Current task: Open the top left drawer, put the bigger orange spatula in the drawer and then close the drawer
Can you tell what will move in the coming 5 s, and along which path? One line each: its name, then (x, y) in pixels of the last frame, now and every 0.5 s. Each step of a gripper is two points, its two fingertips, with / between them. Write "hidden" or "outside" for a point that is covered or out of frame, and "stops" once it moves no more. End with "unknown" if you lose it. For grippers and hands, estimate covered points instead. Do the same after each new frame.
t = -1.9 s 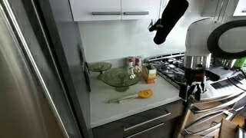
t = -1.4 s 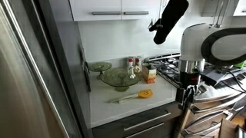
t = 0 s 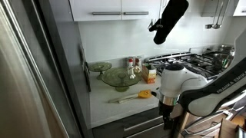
dark drawer with steel handle: (139, 121) (139, 121) (139, 121) (139, 121) (140, 123) (141, 124) stops
gripper: (161, 115)/(165, 129) (156, 116)/(165, 129) (154, 117)/(163, 130) (155, 118)/(164, 131) (156, 119)/(165, 132) (159, 124)/(169, 136) (159, 124)/outside (153, 115)/(161, 130) (157, 108)/(159, 122) (163, 108)/(159, 119) (162, 107)/(155, 115)

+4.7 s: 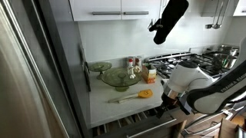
dark drawer with steel handle: (142, 125) (143, 126) (144, 126) (145, 127) (148, 128) (150, 129) (151, 130) (153, 130) stops
gripper: (163, 108)/(158, 117) (161, 108)/(154, 115) (160, 110)/(153, 117) (163, 119)/(155, 125) (170, 124)/(163, 132) (176, 125)/(170, 133) (179, 124)/(173, 132) (178, 114)/(174, 124) (177, 114)/(173, 124) (171, 103)/(166, 112) (159, 96)/(158, 107)

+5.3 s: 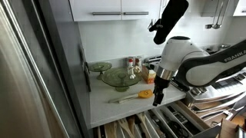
large orange spatula: (135, 96) (135, 96) (135, 96) (135, 96) (135, 96) (135, 96) (135, 96) (136, 96) (141, 99) (145, 102) (151, 108)
gripper: (154, 94)/(155, 105) (150, 92)/(151, 103) (144, 91)/(147, 101) (139, 91)/(142, 101) (138, 90)/(141, 100) (138, 91)/(139, 99) (138, 93)/(139, 99) (137, 93)/(138, 97) (139, 92)/(140, 95) (144, 94)/(145, 97) (154, 105)/(156, 108)

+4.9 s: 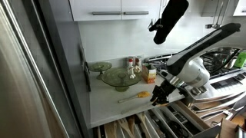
large orange spatula: (149, 105) (158, 116) (160, 120) (161, 124) (161, 128) (161, 128) (161, 128) (161, 128) (161, 128) (159, 124) (161, 123)
gripper: (151, 102)/(153, 105) (161, 112)/(164, 116) (162, 116)/(165, 119) (163, 116)/(167, 121) (161, 108)/(167, 119) (160, 112)/(167, 123) (160, 115)/(167, 127) (157, 118)/(163, 130) (156, 121)/(162, 131) (159, 124)/(161, 127) (162, 123)/(163, 125)

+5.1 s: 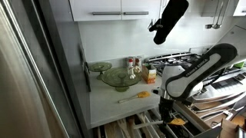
large orange spatula: (162, 123) (168, 126) (166, 126) (163, 125) (160, 125) (156, 124) (152, 124) (148, 125) (146, 126) stops
gripper: (162, 123)/(164, 126) (169, 126)/(171, 129) (163, 125)/(163, 128) (161, 126)/(160, 128) (159, 126)/(158, 128) (154, 124)/(152, 126) (150, 124)/(147, 125) (147, 122)/(143, 123) (153, 118)/(144, 121) (166, 124)/(161, 131) (172, 121)/(168, 128)

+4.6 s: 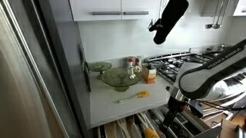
large orange spatula: (146, 127) (146, 127) (146, 127) (146, 127) (148, 129) (148, 129) (148, 129) (148, 129) (147, 127) (144, 122) (141, 117)
dark drawer with steel handle: (154, 131) (154, 131) (154, 131) (154, 131) (156, 133) (156, 133) (156, 133) (156, 133) (154, 132) (150, 130) (146, 128)
gripper: (169, 124)/(164, 131) (174, 121)/(169, 128) (189, 128)/(182, 134) (199, 130)/(192, 135) (210, 136)/outside (208, 133)/(201, 136) (206, 125)/(201, 128) (224, 135)/(219, 136) outside outside (194, 125)/(188, 131)

